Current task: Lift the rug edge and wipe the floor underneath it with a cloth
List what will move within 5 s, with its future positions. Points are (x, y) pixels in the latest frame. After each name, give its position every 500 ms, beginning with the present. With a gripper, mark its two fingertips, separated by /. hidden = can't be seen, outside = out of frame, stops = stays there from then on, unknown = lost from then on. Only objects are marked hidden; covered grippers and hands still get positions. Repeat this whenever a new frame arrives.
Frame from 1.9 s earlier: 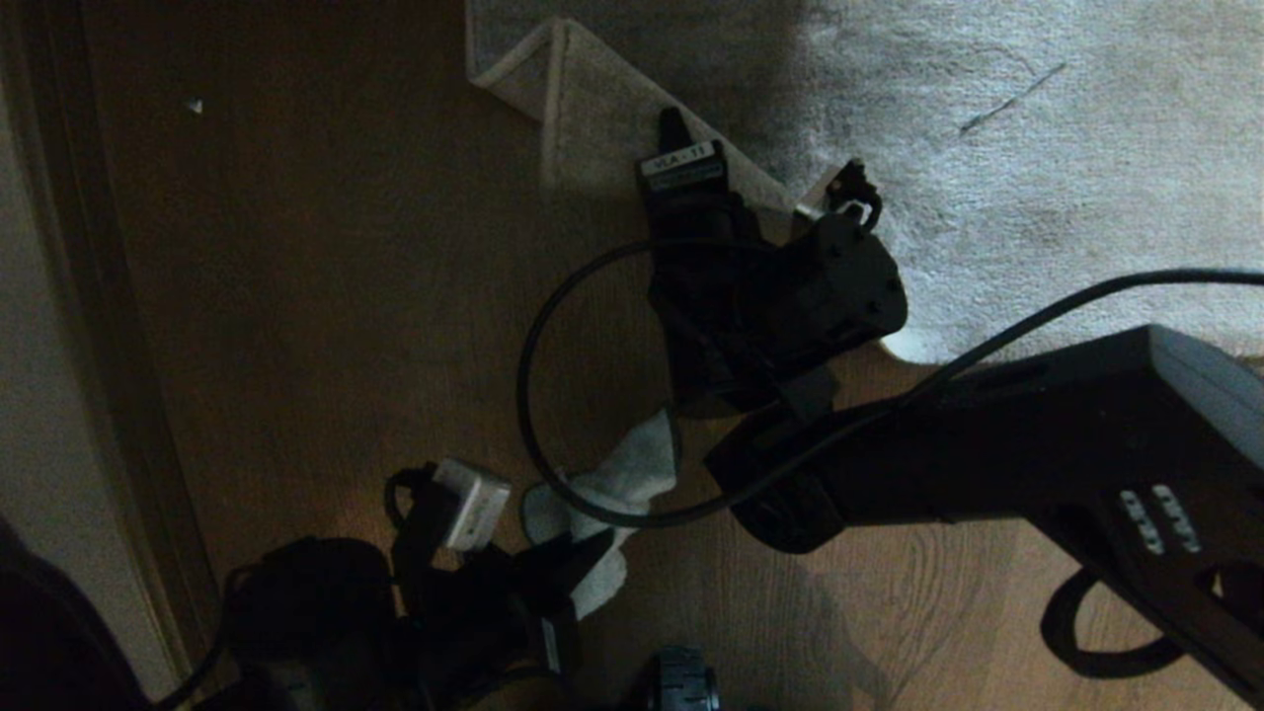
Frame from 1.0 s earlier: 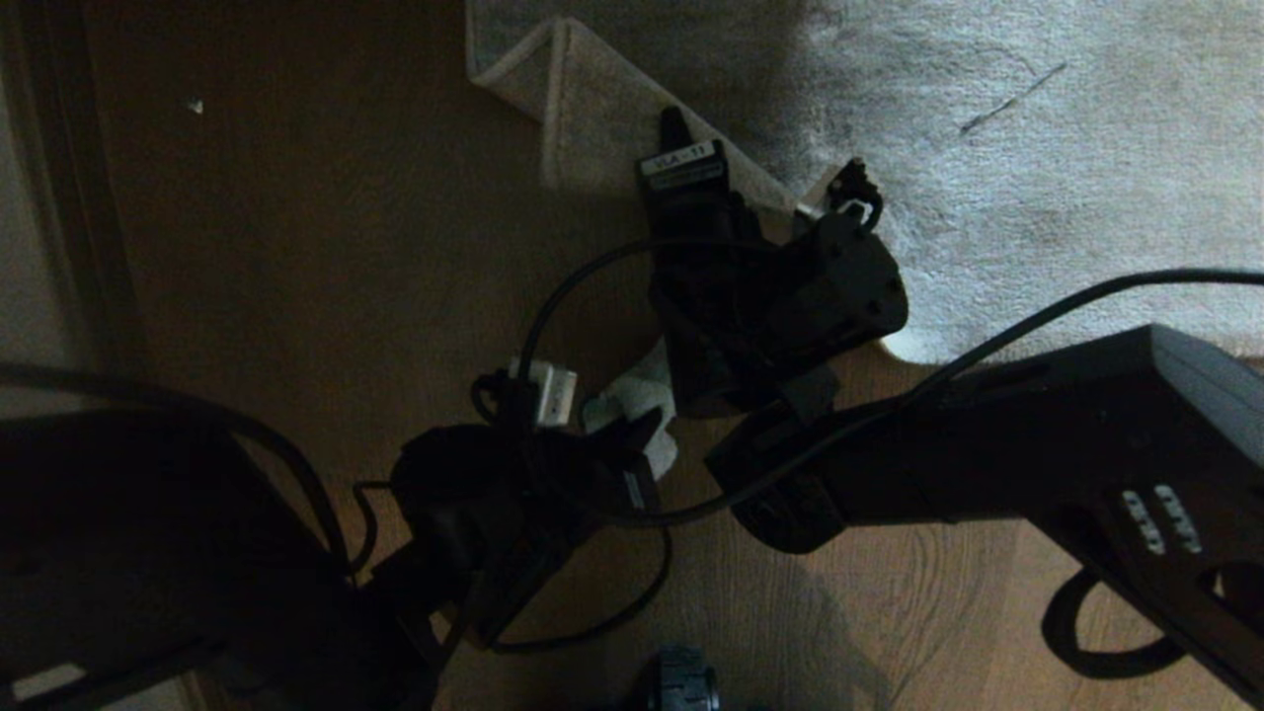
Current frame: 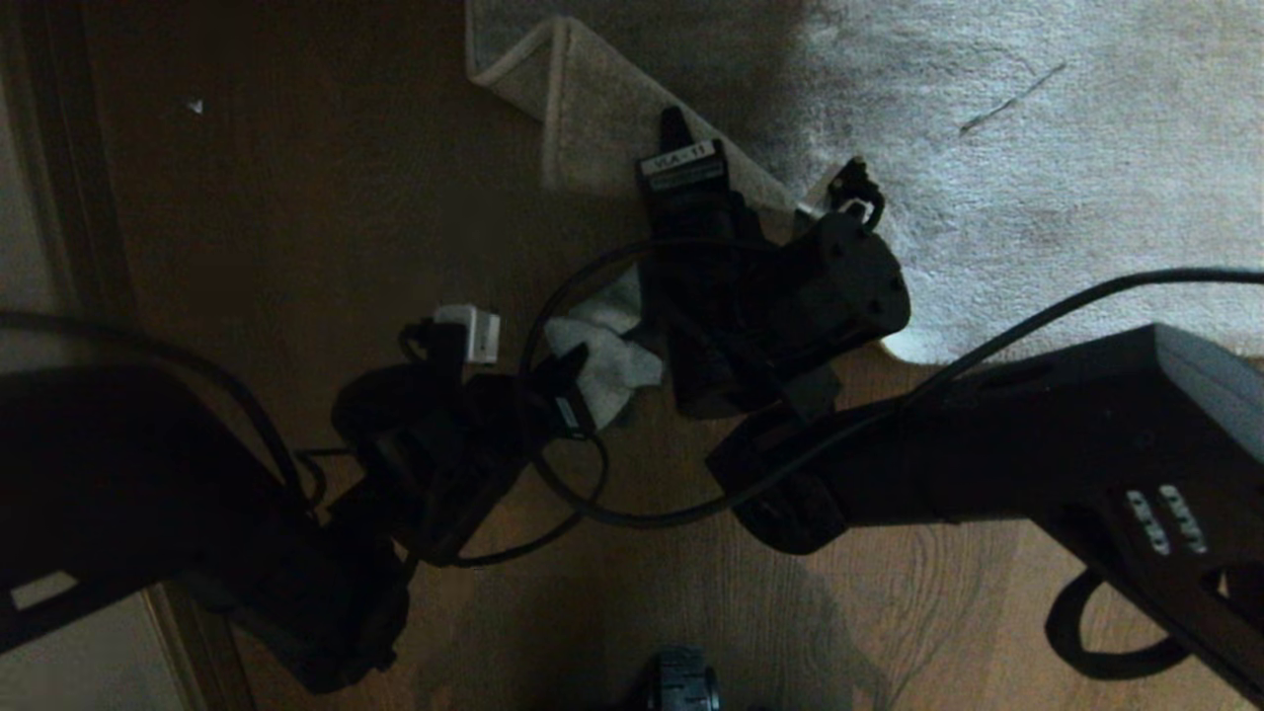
light gray cloth with dark ends: (606, 348) (561, 336) (514, 330) (466, 327) (402, 380) (346, 401) (295, 402) (244, 454) (236, 550) (229, 656) (225, 660)
robot's left gripper: (579, 352)/(582, 352) (533, 323)/(536, 322) (495, 322)/(498, 321) (441, 342)/(444, 342) (382, 395)/(385, 395) (309, 424)/(313, 424) (257, 427)/(262, 427) (204, 479)/(210, 480) (189, 583)/(195, 583) outside outside

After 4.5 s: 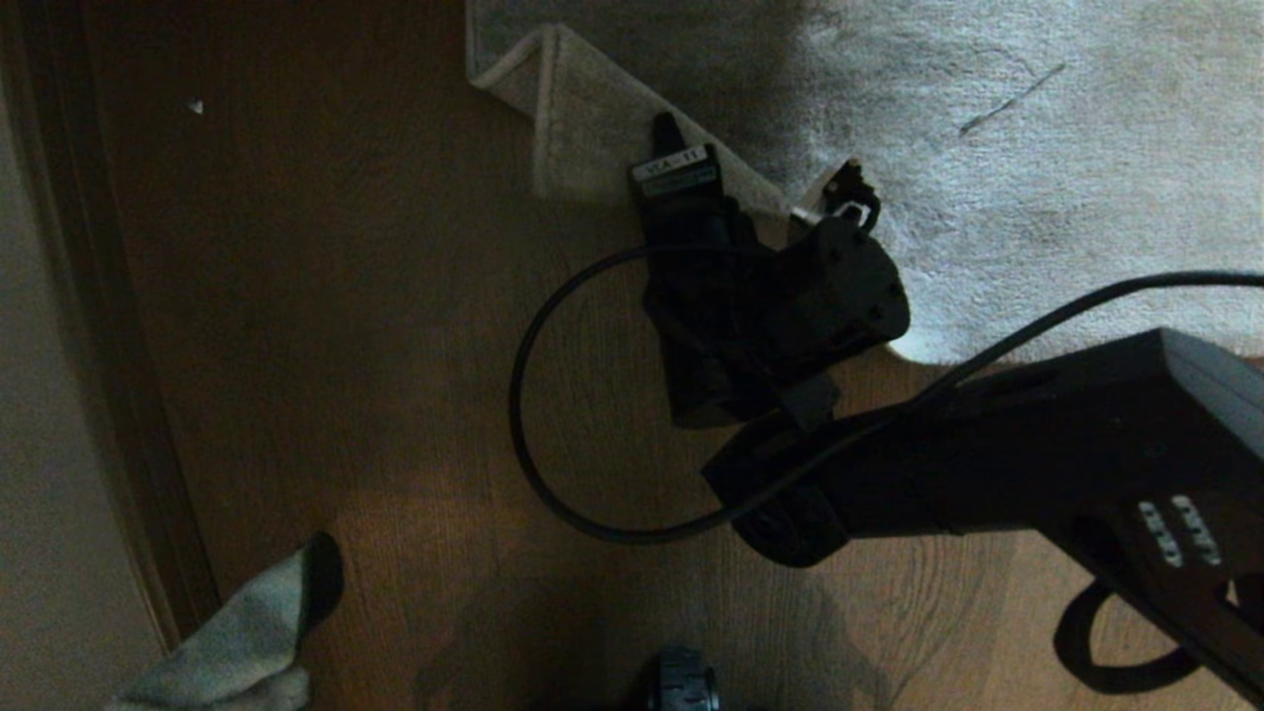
light gray cloth with dark ends: (229, 656) (225, 660) (221, 664) (207, 662) (158, 643) stops
robot's right gripper: (643, 121)/(648, 138) (645, 116)/(650, 133) (649, 117)/(653, 135) (653, 109)/(658, 127) (657, 101)/(661, 120) (655, 106)/(660, 124) (642, 125)/(647, 142) (644, 123)/(649, 140) (644, 93)/(662, 151) (649, 67)/(673, 159) (567, 30)/(603, 163)

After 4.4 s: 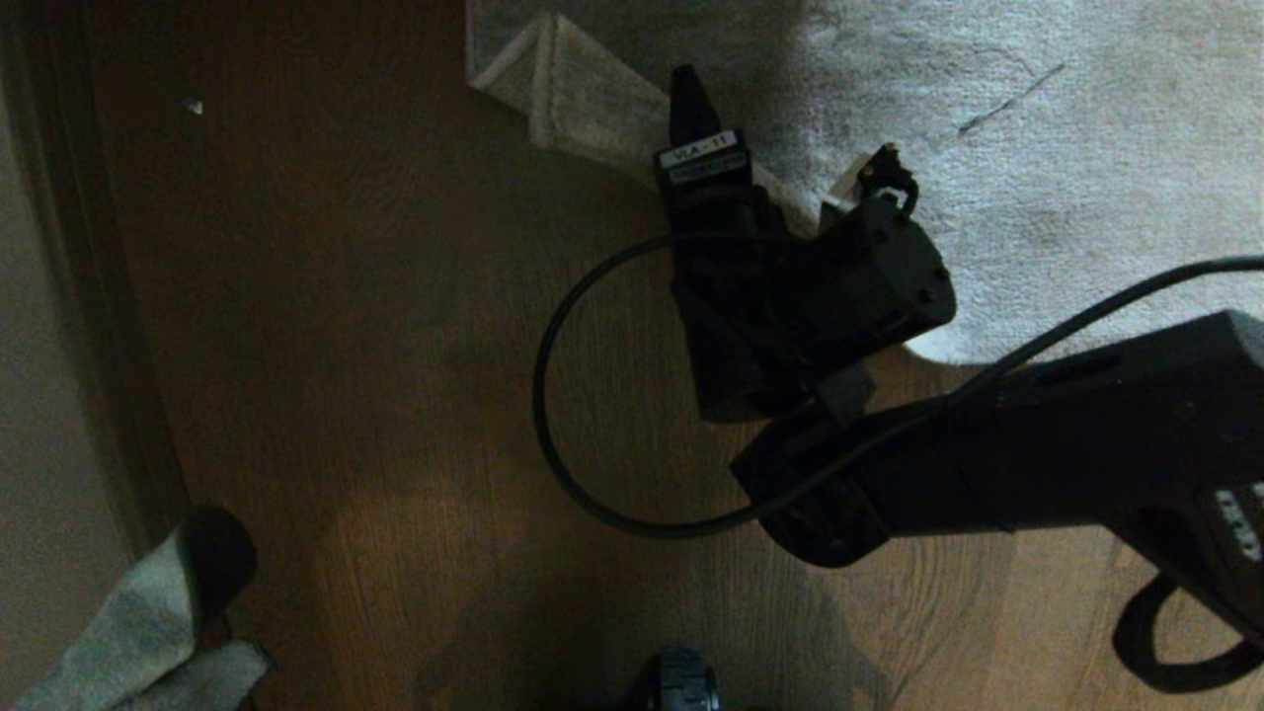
gray plush rug: (897, 156) (892, 159) (887, 163) (883, 166) (879, 171) (876, 176) stops
robot's right gripper: (651, 71)/(674, 158) (590, 38)/(621, 162) (464, 54)/(530, 200) (384, 153)/(482, 276) (349, 269)/(463, 354) (406, 390)/(505, 431) (540, 430)/(554, 435) (674, 402)/(676, 403) (734, 399)/(736, 400) (754, 417)/(756, 418) (773, 397)/(775, 398)

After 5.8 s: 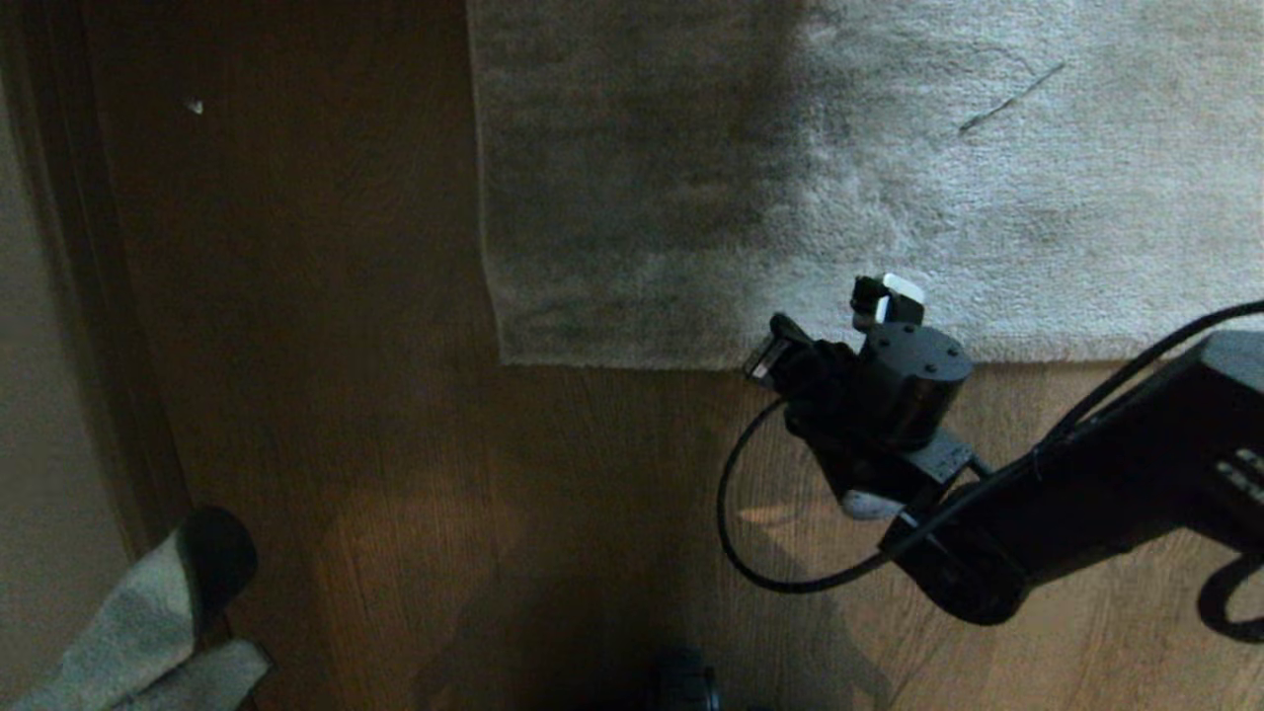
robot's right gripper: (750, 319)/(752, 319) (736, 330)/(737, 331) (733, 340)/(735, 341) (734, 330)/(735, 330) (741, 229)/(742, 230) (696, 230)/(697, 231) (680, 264)/(681, 265) (676, 270)/(677, 271) (723, 309)/(725, 310) (821, 332)/(823, 333) (928, 391)/(930, 391)

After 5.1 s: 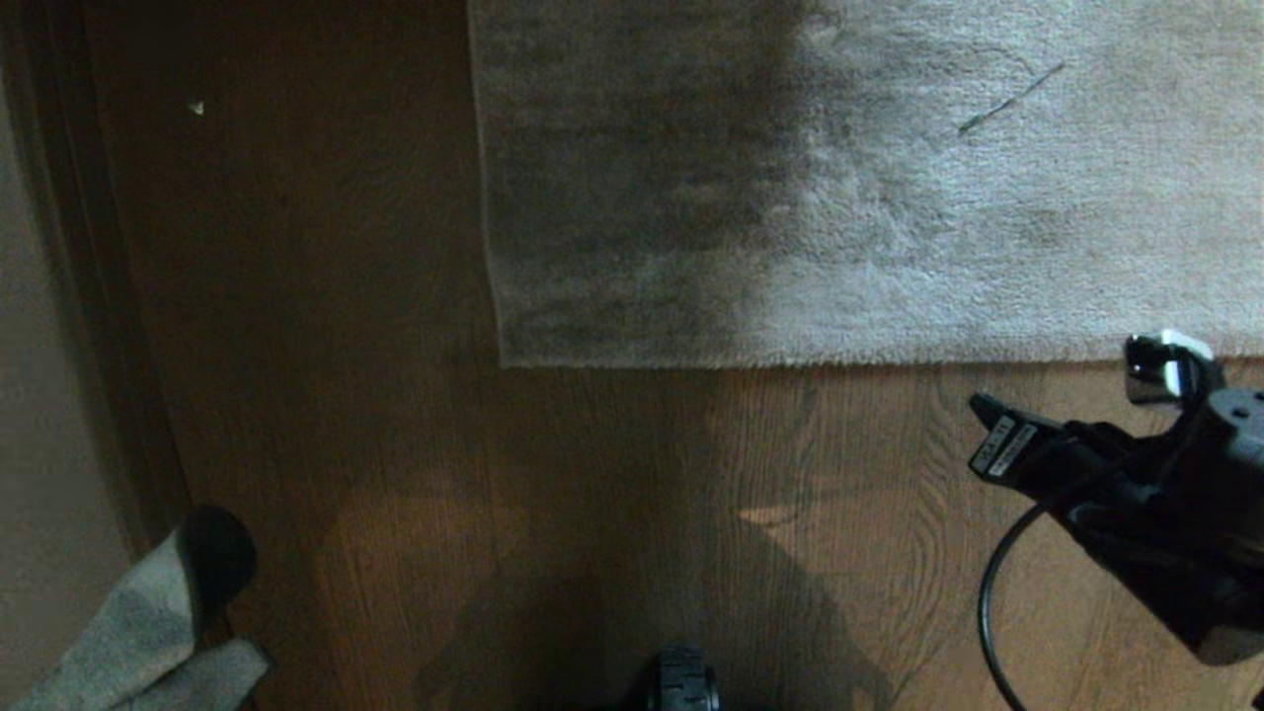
robot's right gripper: (942, 400)/(944, 401) (1052, 465)/(1055, 465) (1158, 557)/(1161, 557) (1212, 636)/(1215, 637) outside outside outside stops

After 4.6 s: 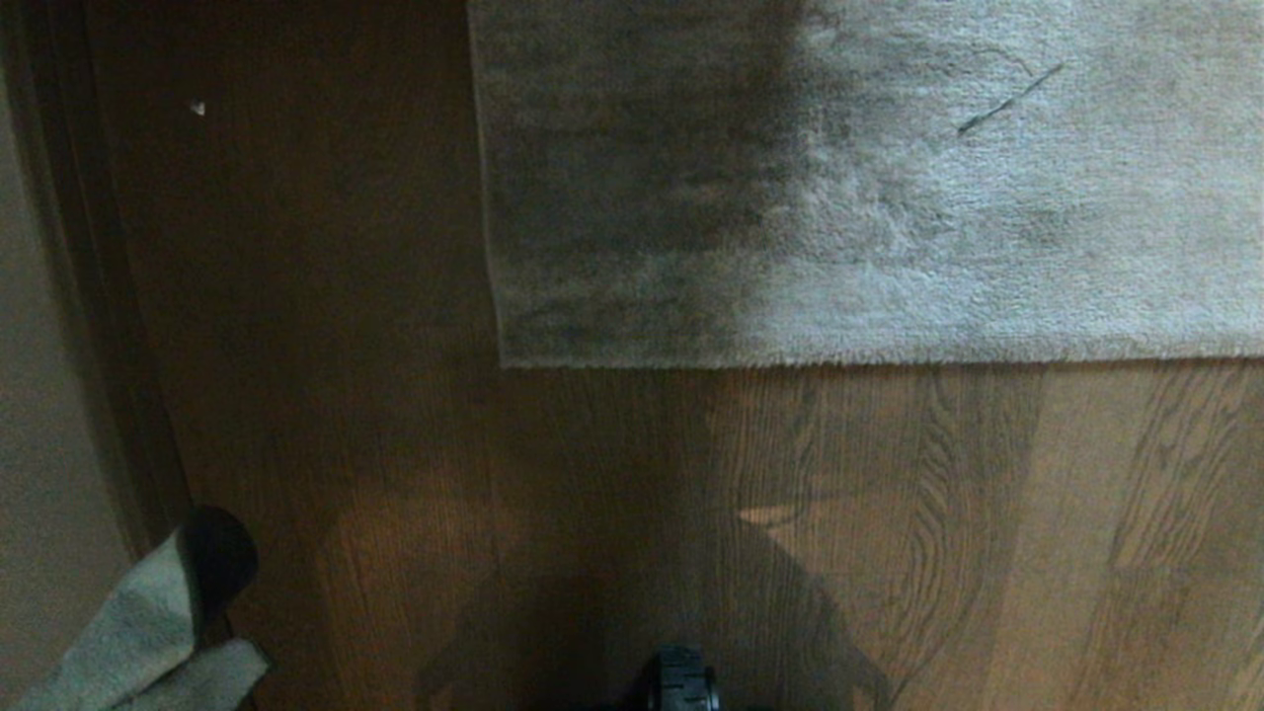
light gray cloth with dark ends: (150, 640) (150, 640) (150, 640) (146, 635) (142, 630) (155, 616) (200, 603) (261, 562) (297, 506) (316, 417) (291, 366)
robot's left gripper: outside outside outside outside outside outside (141, 642)/(146, 643) (218, 584)/(223, 585) (267, 520)/(271, 520) (292, 428)/(296, 428) (256, 382)/(260, 382)

